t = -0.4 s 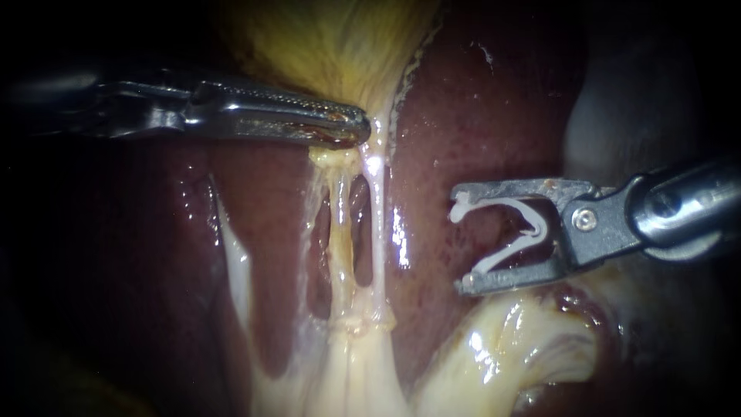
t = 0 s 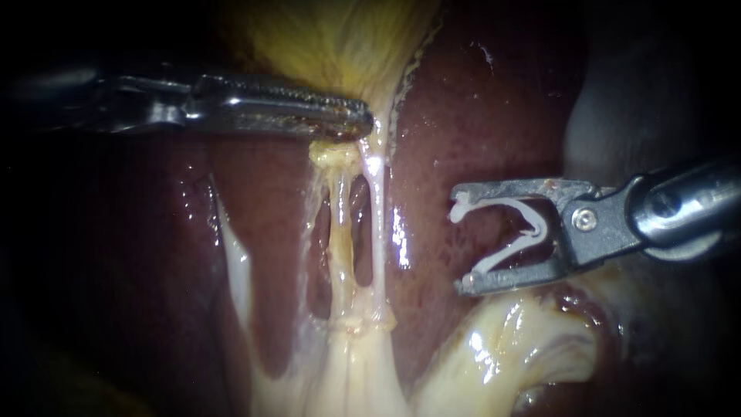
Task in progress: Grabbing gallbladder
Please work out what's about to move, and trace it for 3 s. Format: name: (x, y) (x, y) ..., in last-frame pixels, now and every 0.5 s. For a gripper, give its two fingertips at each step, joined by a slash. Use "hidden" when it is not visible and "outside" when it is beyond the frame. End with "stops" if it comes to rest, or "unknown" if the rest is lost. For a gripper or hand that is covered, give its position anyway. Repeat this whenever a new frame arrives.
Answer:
left gripper: (369, 112)/(372, 127) (348, 106)/(354, 159) (329, 101)/(339, 188) (348, 125)/(353, 197) (358, 140)/(362, 168) (351, 145)/(353, 163) (318, 127)/(317, 143)

